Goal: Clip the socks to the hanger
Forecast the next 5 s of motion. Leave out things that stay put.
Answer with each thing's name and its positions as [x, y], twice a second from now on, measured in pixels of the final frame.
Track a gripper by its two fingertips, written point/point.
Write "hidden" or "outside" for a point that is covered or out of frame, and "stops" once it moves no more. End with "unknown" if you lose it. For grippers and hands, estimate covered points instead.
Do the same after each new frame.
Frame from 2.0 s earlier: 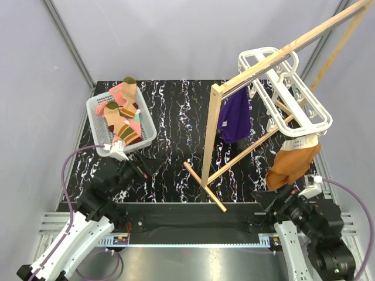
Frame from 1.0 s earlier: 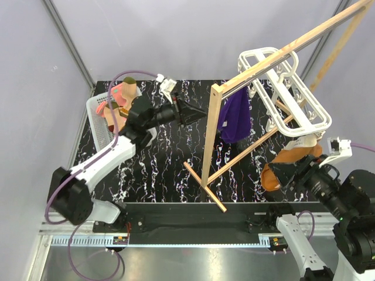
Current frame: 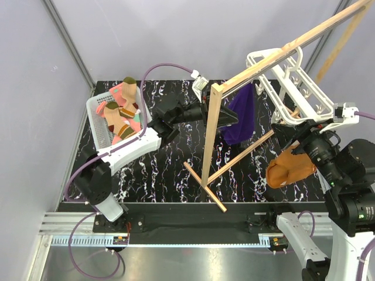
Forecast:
white plastic clip hanger: [289, 87] [292, 85] [292, 86] [294, 86] [296, 87] [305, 89] [309, 86] [316, 85] [317, 80] [300, 76] [283, 74]
purple socks: [240, 116] [246, 108] [244, 107] [244, 110] [244, 111] [250, 115] [257, 110] [259, 107] [261, 105] [247, 101] [239, 107]
orange socks with cream cuffs: [292, 163] [292, 161] [293, 162] [295, 160] [296, 161] [305, 166] [308, 163] [309, 160] [318, 154] [294, 154] [287, 150]
wooden rack: [270, 102] [270, 102] [270, 102] [270, 103] [273, 104] [278, 108] [278, 108] [278, 108] [275, 105] [271, 103] [271, 103]
robot's left gripper: [237, 116]/[238, 120] [249, 119]/[248, 127] [260, 121]/[258, 133] [272, 120]/[272, 134] [276, 112]/[279, 125] [280, 113]/[284, 126] [279, 115]/[283, 128] [277, 118]/[281, 131] [259, 116]/[264, 126] [178, 97]/[190, 97] [115, 115]/[132, 106]
robot's right gripper: [274, 123]/[289, 123] [277, 120]/[290, 121] [278, 127]/[288, 130] [281, 132]/[291, 136] [284, 127]/[295, 131] [291, 121]/[303, 125] [290, 116]/[303, 119] [302, 106]/[307, 108] [304, 108]/[304, 108] [299, 113]/[300, 114] [291, 120]/[291, 120]

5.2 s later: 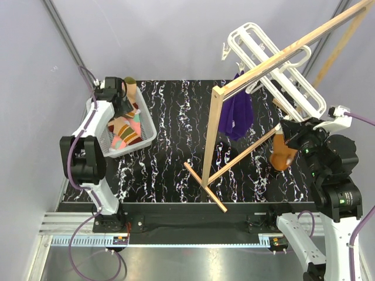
white plastic clip hanger: [275, 73] [275, 75] [273, 74] [271, 74] [270, 74] [267, 73] [262, 71] [259, 70] stops
tan striped sock with maroon cuff: [120, 124] [120, 124] [120, 124] [121, 124] [129, 120] [162, 126] [211, 138] [231, 136] [238, 135] stops
purple socks: [236, 109] [223, 113] [219, 114] [216, 116] [225, 114] [225, 113] [223, 111] [228, 112] [220, 115] stops
orange socks with cream cuffs: [284, 149] [296, 156] [297, 156] [294, 155] [290, 152] [280, 150] [280, 150] [272, 148] stops
robot's left gripper: [115, 118]/[127, 112] [120, 138]/[129, 132] [127, 142]/[137, 136] [133, 139]/[133, 139] [129, 116]/[129, 116] [178, 121]/[178, 121] [218, 129]/[218, 129] [237, 127]/[237, 127] [243, 122]/[243, 122] [245, 123]/[245, 123] [244, 125]/[244, 125]
robot's right gripper: [286, 122]/[286, 122] [284, 122]/[285, 123] [283, 122]/[283, 123] [281, 123]/[281, 123] [281, 123]/[281, 123] [277, 123]/[278, 123] [272, 122]/[273, 122] [268, 121]/[269, 121] stops

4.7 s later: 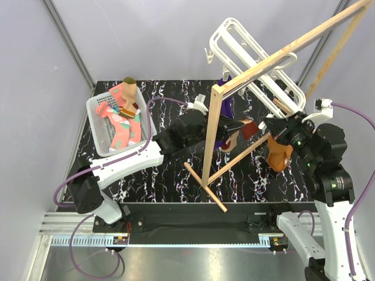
white plastic clip hanger: [257, 70] [257, 70] [256, 70] [256, 70] [256, 70] [257, 72] [266, 80] [277, 86] [279, 88] [278, 93] [278, 92]
tan striped sock with maroon cuff: [238, 134] [238, 135] [240, 135] [241, 135] [242, 134] [244, 131] [249, 133] [262, 146] [268, 150] [256, 152] [252, 152]
purple socks: [220, 114] [221, 115] [221, 115] [221, 116] [221, 117] [221, 119] [220, 127] [226, 131] [225, 125] [228, 121] [231, 117]
orange socks with cream cuffs: [279, 149] [268, 146] [275, 147] [271, 145] [276, 147] [273, 145] [284, 147] [298, 157] [293, 156] [290, 171] [284, 174]
robot's left gripper: [244, 124]/[244, 124] [245, 125]/[245, 125] [247, 124]/[247, 124] [247, 124]/[247, 124] [248, 123]/[248, 123] [250, 119]/[250, 119] [252, 122]/[254, 118] [241, 142]/[249, 134] [232, 139]/[240, 138] [224, 126]/[233, 129] [232, 108]/[240, 113]
robot's right gripper: [268, 120]/[268, 120] [268, 120]/[268, 120] [267, 120]/[268, 120] [267, 120]/[267, 120] [267, 120]/[267, 120] [267, 120]/[268, 120] [262, 122]/[272, 125] [269, 128]/[281, 131] [271, 143]/[290, 145] [265, 143]/[281, 139] [274, 139]/[288, 137]

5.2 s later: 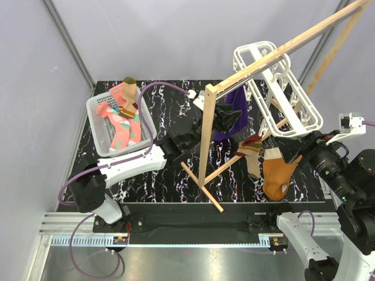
tan striped sock with maroon cuff: [251, 152] [257, 153] [257, 154] [256, 153] [257, 153] [257, 154] [258, 154] [263, 155] [280, 152] [290, 145] [281, 142]
purple socks: [231, 115] [228, 116] [228, 116] [229, 115] [228, 117] [229, 117] [229, 117] [227, 122] [223, 133] [222, 143] [224, 142]
orange socks with cream cuffs: [279, 172] [285, 166] [285, 165] [285, 165] [286, 168] [285, 169] [286, 169] [291, 168] [300, 151] [301, 140] [294, 141]
robot's left gripper: [234, 106]/[241, 111] [240, 95]/[247, 102] [242, 91]/[249, 97] [245, 97]/[245, 97] [243, 95]/[250, 103] [250, 94]/[253, 99] [252, 98]/[254, 100] [252, 105]/[253, 107] [252, 115]/[254, 117] [254, 117]/[255, 120] [257, 117]/[258, 120]
robot's right gripper: [277, 137]/[291, 136] [284, 136]/[297, 137] [284, 136]/[296, 137] [283, 138]/[294, 138] [283, 138]/[294, 139] [283, 139]/[294, 139] [278, 142]/[288, 142] [262, 146]/[269, 142] [255, 118]/[261, 118] [259, 111]/[269, 112] [256, 109]/[267, 110]

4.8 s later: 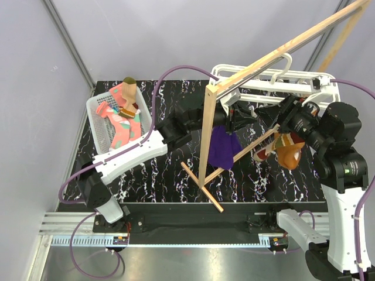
white plastic clip hanger: [274, 85] [274, 83] [276, 82] [278, 81] [282, 81] [281, 81] [278, 81] [275, 80] stops
tan striped sock with maroon cuff: [280, 143] [283, 139] [284, 141] [290, 139] [286, 142] [280, 140] [278, 138] [283, 139] [275, 141] [285, 142] [276, 142]
orange socks with cream cuffs: [292, 146] [296, 133] [298, 132] [306, 124] [305, 130] [300, 130] [297, 129] [298, 132] [291, 133] [302, 130] [296, 133]
robot's left gripper: [257, 117]/[258, 120] [258, 117]/[259, 120] [257, 117]/[258, 120] [232, 114]/[239, 124] [203, 111]/[209, 115] [131, 111]/[145, 105] [119, 108]/[128, 96] [125, 117]/[128, 105] [117, 120]/[119, 107] [122, 115]/[123, 113] [121, 107]/[121, 107]
robot's right gripper: [257, 109]/[267, 110] [254, 107]/[265, 108] [254, 107]/[257, 107] [257, 104]/[257, 104] [259, 105]/[259, 105] [258, 104]/[258, 104] [256, 104]/[256, 104] [254, 104]/[254, 104] stops

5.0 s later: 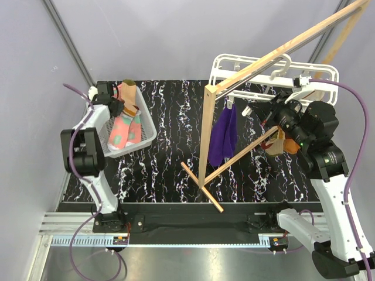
white plastic clip hanger: [274, 80] [274, 80] [275, 81] [275, 81] [275, 81] [274, 81] [272, 82] [270, 82] [265, 82] [262, 82] [257, 83]
tan striped sock with maroon cuff: [276, 142] [284, 143] [280, 142] [284, 143] [281, 143] [284, 143] [282, 143] [280, 143] [277, 142] [274, 142] [272, 142]
tan striped sock with maroon cuff: [128, 100] [128, 116] [136, 127] [137, 128] [137, 127] [145, 128] [163, 132] [181, 137] [196, 142] [198, 146] [202, 144]
purple socks: [222, 136] [223, 136] [223, 137] [223, 137] [223, 137] [222, 137] [222, 138] [221, 138] [221, 141] [219, 143] [218, 144]
orange socks with cream cuffs: [295, 133] [305, 129] [298, 132] [303, 130] [300, 132] [301, 132] [299, 133] [298, 135] [294, 132] [291, 131] [289, 130]
pink patterned sock: [118, 125] [121, 104] [125, 111] [125, 111] [125, 111] [126, 112] [127, 113] [128, 114] [122, 115] [119, 116] [119, 117]
robot's left gripper: [122, 109]/[122, 109] [118, 112]/[119, 111] [111, 124]/[120, 116] [128, 123]/[135, 119] [132, 128]/[135, 126] [133, 122]/[133, 122] [148, 105]/[148, 105] [179, 119]/[179, 119] [204, 132]/[204, 132] [202, 134]/[202, 134] [207, 132]/[207, 132]
robot's right gripper: [252, 104]/[252, 104] [252, 104]/[252, 104] [252, 105]/[252, 105] [252, 105]/[252, 105] [252, 105]/[252, 105] [252, 105]/[252, 105] [252, 105]/[252, 105] [249, 106]/[249, 106] [246, 107]/[246, 107] [244, 108]/[244, 108] [242, 109]/[242, 109]

